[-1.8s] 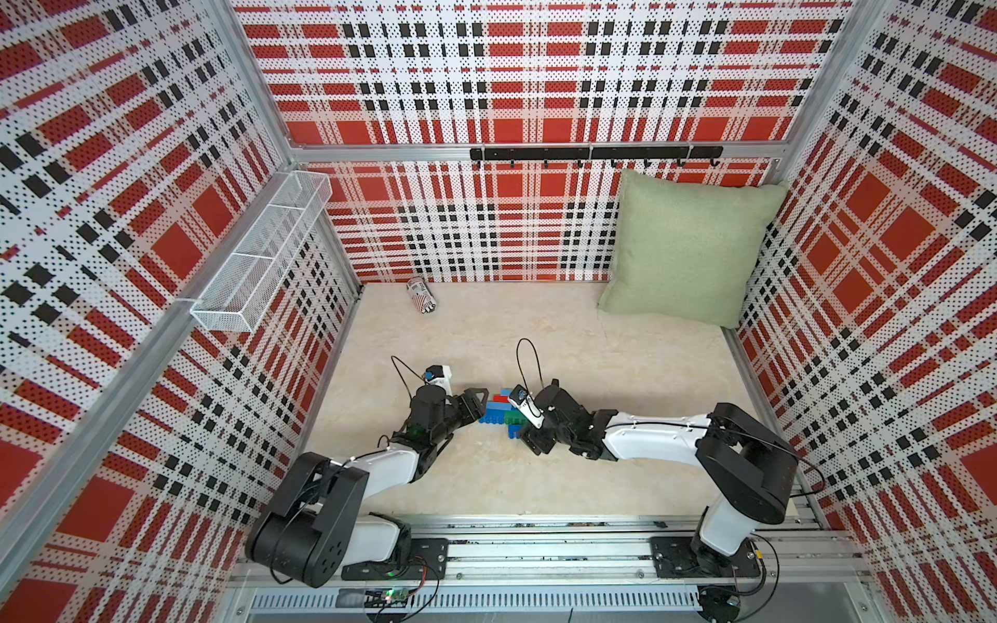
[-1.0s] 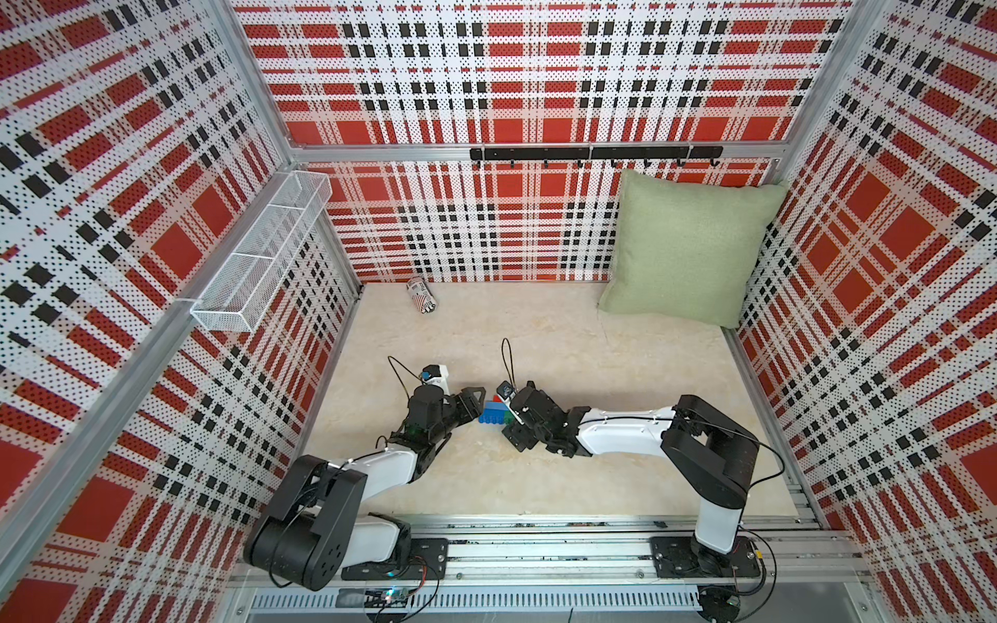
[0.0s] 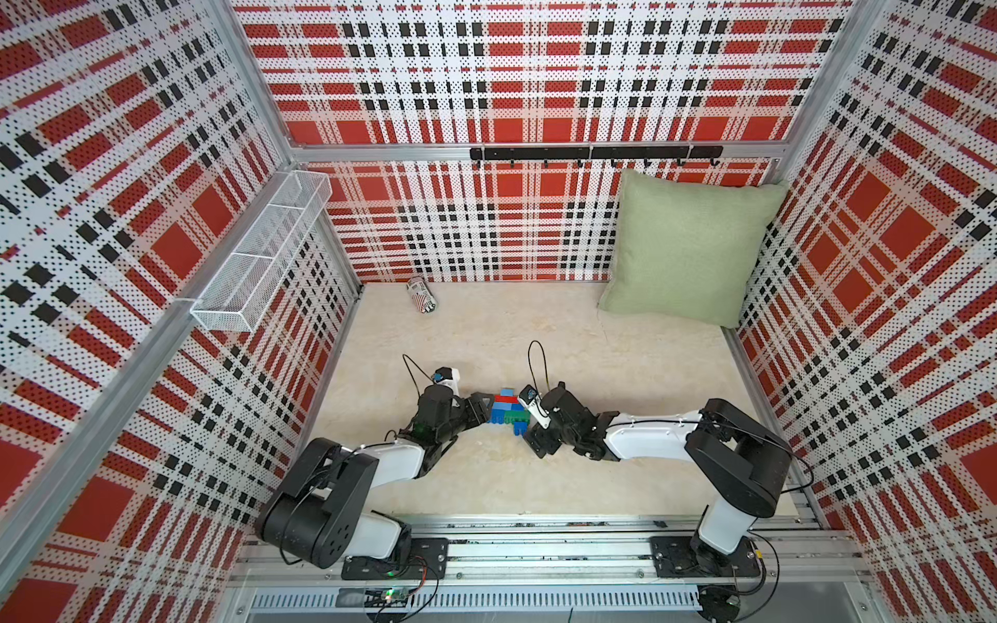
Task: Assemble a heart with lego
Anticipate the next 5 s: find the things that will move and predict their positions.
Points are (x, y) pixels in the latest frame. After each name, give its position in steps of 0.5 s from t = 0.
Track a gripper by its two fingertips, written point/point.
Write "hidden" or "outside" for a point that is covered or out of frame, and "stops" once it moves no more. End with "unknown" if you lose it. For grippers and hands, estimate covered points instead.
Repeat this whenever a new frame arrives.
robot's right gripper: (524, 437)/(547, 411) (520, 433)/(542, 407) (528, 438)/(548, 412) (535, 433)/(555, 408) (531, 437)/(551, 409) (523, 434)/(542, 402) (523, 431)/(541, 399) (529, 431)/(547, 400) (527, 431)/(542, 398) (524, 429)/(534, 394) (522, 428)/(530, 396)

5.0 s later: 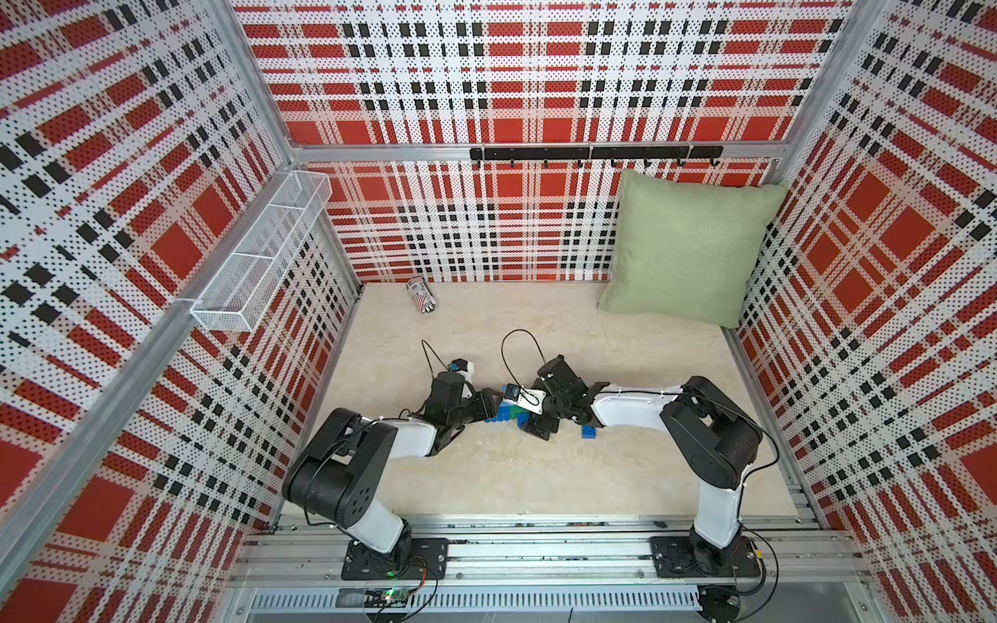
small blue lego brick: (589, 431) (589, 431) (589, 431) (589, 431) hidden hidden hidden (558, 433) (546, 434) (544, 433) (537, 432)
robot's left gripper: (483, 401)/(502, 396) (489, 403)/(506, 400) (492, 399)/(509, 398) (492, 401)/(509, 398) (504, 428)/(522, 424) (494, 413)/(514, 409) (492, 409)/(512, 405) (517, 414)/(536, 415) (540, 429)/(556, 434) (544, 428)/(551, 431) (530, 430)/(540, 434)
robot's right gripper: (522, 428)/(530, 396) (523, 424)/(528, 400) (524, 422)/(529, 403) (531, 430)/(544, 394) (562, 415)/(596, 402) (575, 437)/(599, 432) (579, 434)/(592, 432) (560, 434)/(572, 426) (543, 441)/(553, 430) (543, 437)/(556, 424) (563, 427)/(591, 411)

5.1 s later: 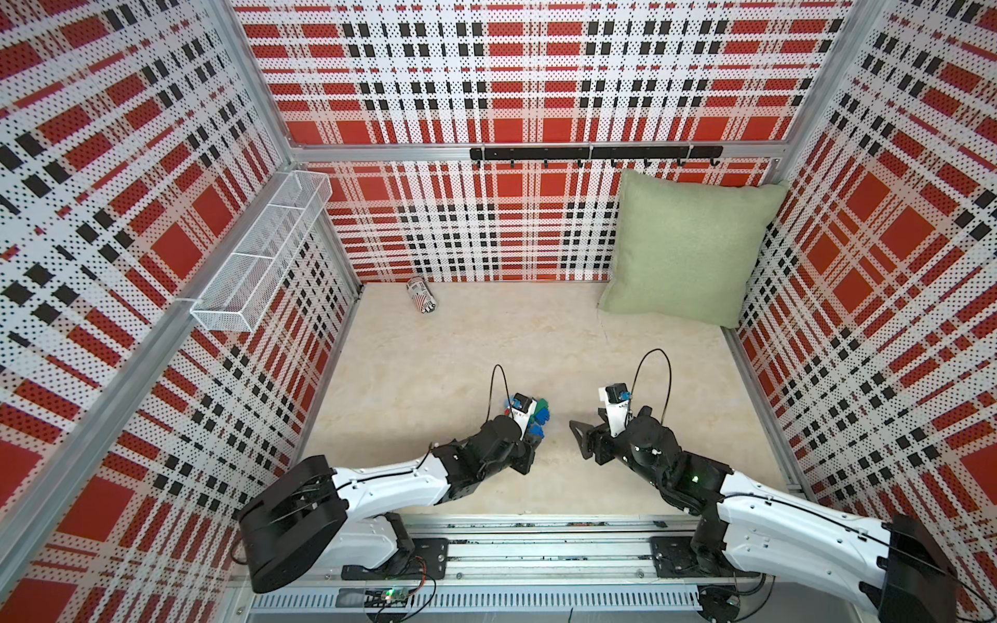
robot's left gripper: (530, 434)/(540, 439) (520, 438)/(529, 443) (513, 432)/(534, 443) (481, 396)/(501, 395) (499, 417)/(515, 416) (509, 426)/(524, 426) (501, 404)/(517, 403) (505, 400)/(521, 400) (507, 394)/(524, 394) (507, 403)/(525, 403) (500, 415)/(518, 414)
robot's right gripper: (570, 425)/(597, 413) (573, 433)/(598, 428) (566, 437)/(590, 433) (533, 443)/(551, 447) (513, 444)/(527, 450) (521, 436)/(531, 441) (529, 435)/(539, 440) (528, 433)/(536, 439) (527, 428)/(534, 433) (528, 434)/(535, 439) (524, 445)/(533, 450)

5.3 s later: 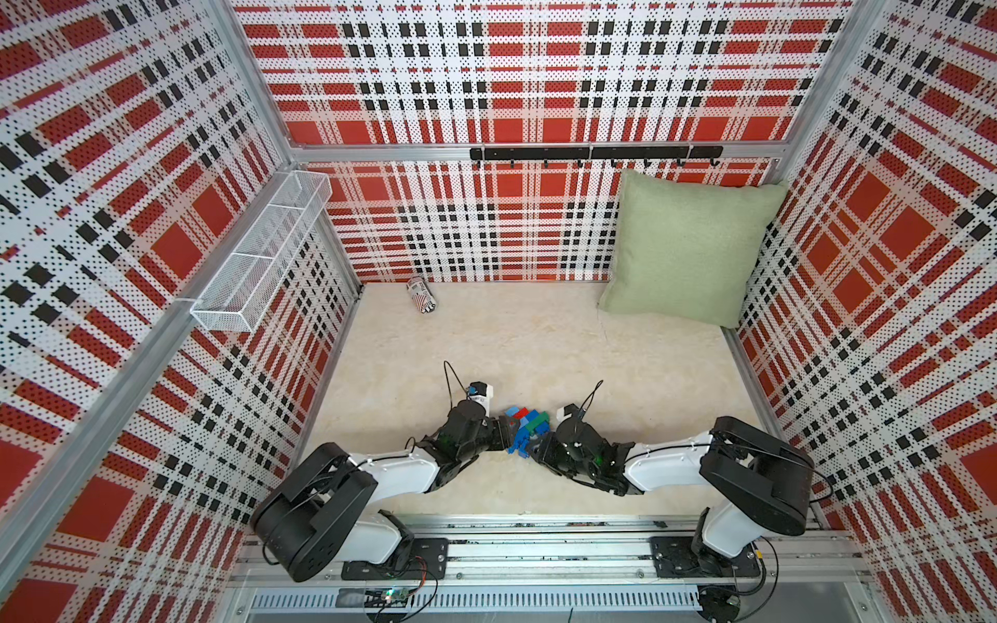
multicolored lego assembly: (527, 428) (527, 428) (527, 428) (526, 428) (525, 427) (527, 428) (527, 428) (527, 430) (523, 434) (519, 442) (513, 449)
small blue lego brick: (527, 449) (527, 453) (527, 454) (526, 453) (525, 450) (528, 449) (528, 449) (528, 450) (526, 454) (521, 462) (515, 470)
robot's left gripper: (501, 424)/(519, 423) (507, 435)/(525, 435) (504, 436)/(522, 435) (496, 427)/(515, 426) (488, 420)/(506, 418) (494, 397)/(514, 395) (502, 403)/(521, 402) (508, 411)/(526, 412) (503, 417)/(523, 418) (496, 428)/(516, 424) (497, 432)/(516, 427)
robot's right gripper: (527, 448)/(535, 453) (525, 453)/(532, 458) (525, 455)/(534, 461) (518, 462)/(527, 467) (516, 455)/(524, 460) (522, 449)/(531, 455) (525, 449)/(533, 454) (526, 445)/(533, 450) (526, 447)/(532, 452) (519, 456)/(527, 462) (512, 464)/(522, 471)

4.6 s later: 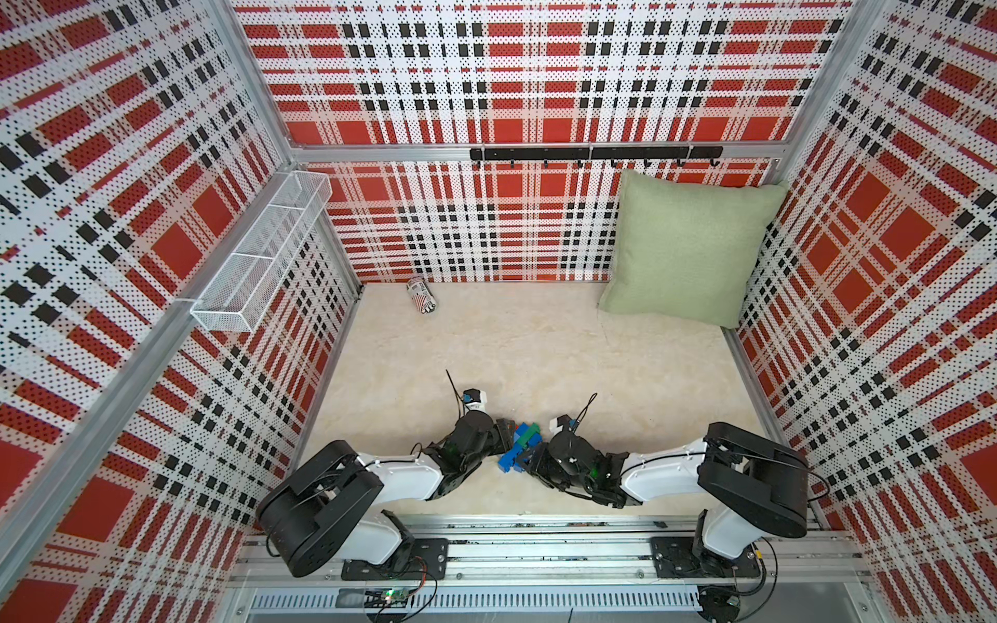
small blue lego brick: (520, 464) (514, 472) (511, 477) (511, 481) (513, 483) hidden hidden hidden hidden hidden hidden
robot's left gripper: (496, 429)/(515, 425) (497, 433)/(516, 427) (494, 430)/(513, 424) (488, 446)/(508, 441) (496, 453)/(515, 448) (482, 442)/(501, 437) (470, 433)/(489, 426) (471, 434)/(490, 427) (473, 432)/(492, 426) (473, 428)/(492, 422) (474, 417)/(492, 411)
robot's right gripper: (518, 458)/(526, 464) (511, 466)/(521, 474) (509, 466)/(522, 475) (525, 442)/(538, 452) (532, 427)/(547, 435) (499, 473)/(522, 465) (501, 486)/(520, 481) (514, 479)/(525, 478) (532, 459)/(543, 459) (522, 454)/(536, 455) (519, 450)/(536, 453)

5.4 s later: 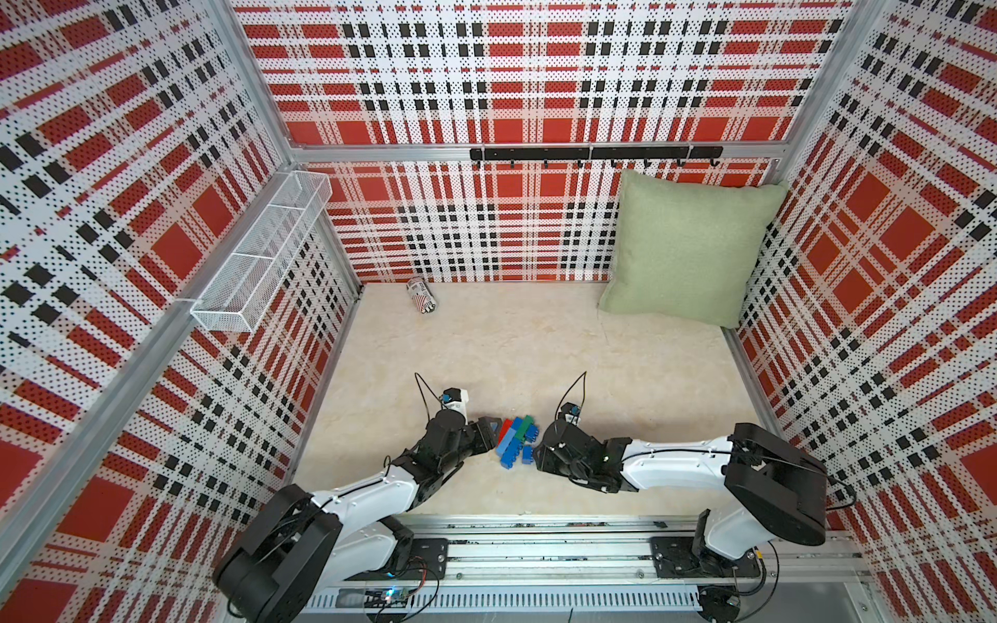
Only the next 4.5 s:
robot's left gripper: (482, 427)/(501, 422) (486, 442)/(504, 437) (490, 450)/(507, 447) (499, 445)/(515, 443) (498, 440)/(513, 437) (498, 432)/(513, 429) (499, 431)/(515, 428) (502, 433)/(518, 432) (500, 428)/(517, 427) (505, 434)/(521, 433)

